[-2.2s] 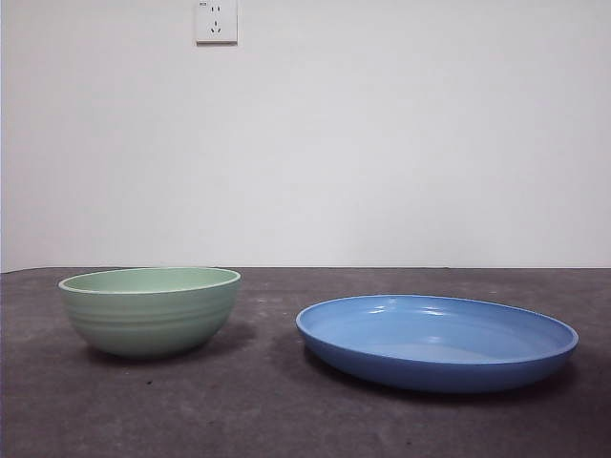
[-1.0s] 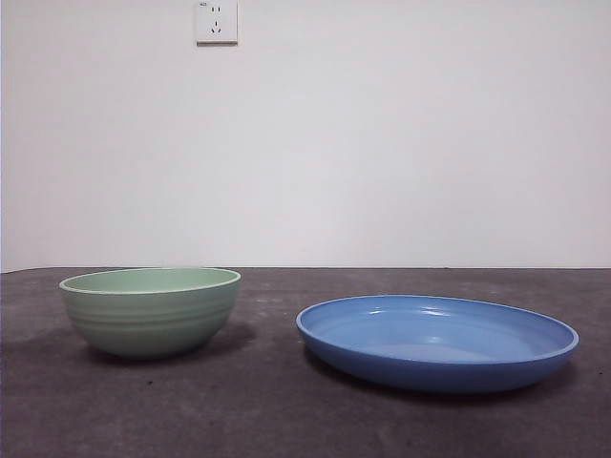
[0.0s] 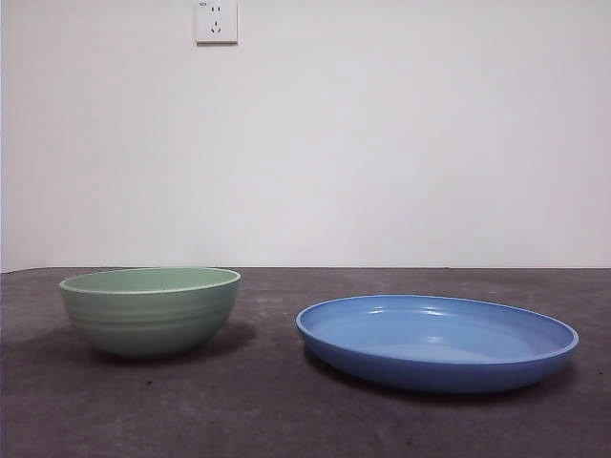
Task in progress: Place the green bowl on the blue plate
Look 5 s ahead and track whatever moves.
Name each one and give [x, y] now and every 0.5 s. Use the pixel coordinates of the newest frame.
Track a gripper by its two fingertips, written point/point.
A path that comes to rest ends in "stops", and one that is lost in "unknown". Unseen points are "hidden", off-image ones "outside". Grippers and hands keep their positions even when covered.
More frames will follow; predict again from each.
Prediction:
green bowl: [149, 311] [149, 311] [149, 311] [149, 311] [149, 311] [149, 311] [149, 311] [148, 307] [162, 289] [237, 248] [344, 260]
left gripper: outside [0, 77]/[50, 13] [0, 102]/[40, 43] [0, 147]/[81, 111] [0, 269]/[103, 239] [46, 306]/[134, 284] [66, 314]/[121, 296] [73, 307]/[103, 298] [91, 278]/[107, 280] [166, 236]/[181, 240] [271, 249]/[285, 252]

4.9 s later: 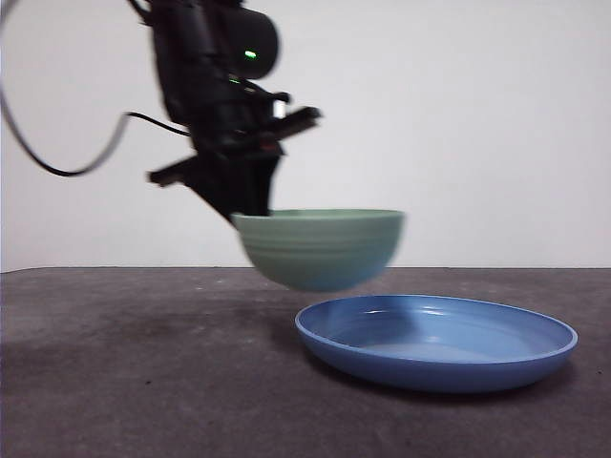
green bowl: [319, 248] [394, 284] [418, 296] [423, 305] stops
left gripper: [247, 237]/[262, 240] [320, 275]/[332, 277] [340, 287]/[352, 289] [338, 291]/[365, 290] [300, 253]/[375, 232] [229, 119]/[312, 70] [123, 83]/[201, 21] [47, 9]/[122, 2] outside outside outside
right gripper: outside outside outside outside outside outside outside outside outside [525, 52]/[609, 100] [524, 192]/[603, 237]

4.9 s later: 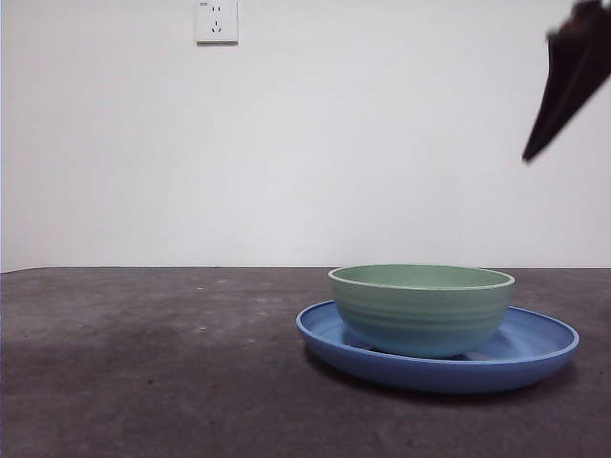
green bowl: [421, 309] [421, 309] [421, 309] [423, 305] [340, 260] [285, 304] stops
blue plate: [436, 343] [436, 343] [437, 344] [438, 341] [352, 292] [295, 339] stops
right gripper: [525, 160]/[609, 208] [521, 270]/[584, 310] [526, 331]/[563, 351] [530, 341]/[542, 345] [448, 285]/[458, 289] [399, 327]/[410, 331] [382, 280]/[431, 308] outside outside outside outside

